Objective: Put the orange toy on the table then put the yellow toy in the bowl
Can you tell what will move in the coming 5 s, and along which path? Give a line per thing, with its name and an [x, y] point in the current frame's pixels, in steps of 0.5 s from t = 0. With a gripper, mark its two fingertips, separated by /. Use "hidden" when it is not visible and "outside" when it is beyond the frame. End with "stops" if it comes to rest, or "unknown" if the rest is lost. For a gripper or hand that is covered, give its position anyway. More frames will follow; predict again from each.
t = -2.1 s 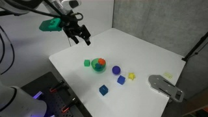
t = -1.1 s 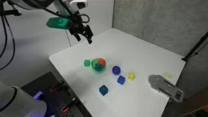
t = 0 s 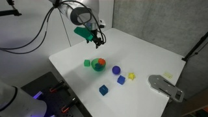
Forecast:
orange toy: [102, 62] [102, 62] [102, 62] [102, 62] [101, 61] [102, 60] [103, 57] [105, 54] [122, 60] [136, 65] [135, 66]
gripper: [96, 48]/[88, 43] [100, 53]/[93, 48] [104, 58]/[97, 53] [104, 61]/[98, 57] [103, 61]/[100, 59] [103, 60]/[102, 59] [102, 57]/[101, 57] [105, 53]/[104, 53] [123, 51]/[120, 49] [134, 50]/[128, 45] [126, 56]/[121, 51]

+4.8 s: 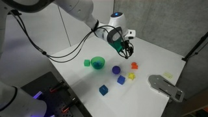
yellow spiky toy: [132, 76] [132, 76] [132, 76] [132, 76] [132, 76] [132, 76] [132, 76] [132, 75] [132, 69] [128, 60] [120, 57]
gripper: [131, 55]/[124, 50] [126, 57]/[120, 52] [129, 62]/[124, 56] [132, 69]/[127, 62] [135, 74]/[129, 68] [134, 77]/[129, 71] [133, 77]/[129, 72] [133, 74]/[131, 73] [132, 68]/[131, 67] [130, 58]/[129, 57] [121, 55]/[120, 55]

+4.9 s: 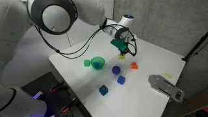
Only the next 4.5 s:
yellow spiky toy: [122, 57] [110, 58] [101, 59] [99, 60] [100, 61] stops
gripper: [122, 55]/[121, 55] [110, 56]/[109, 55] [101, 57]/[100, 56] [100, 58]/[99, 58] [102, 59]/[97, 57] [104, 56]/[96, 53] [106, 54]/[98, 51] [108, 50]/[99, 46] [107, 40]/[97, 36] [104, 33]/[94, 28]

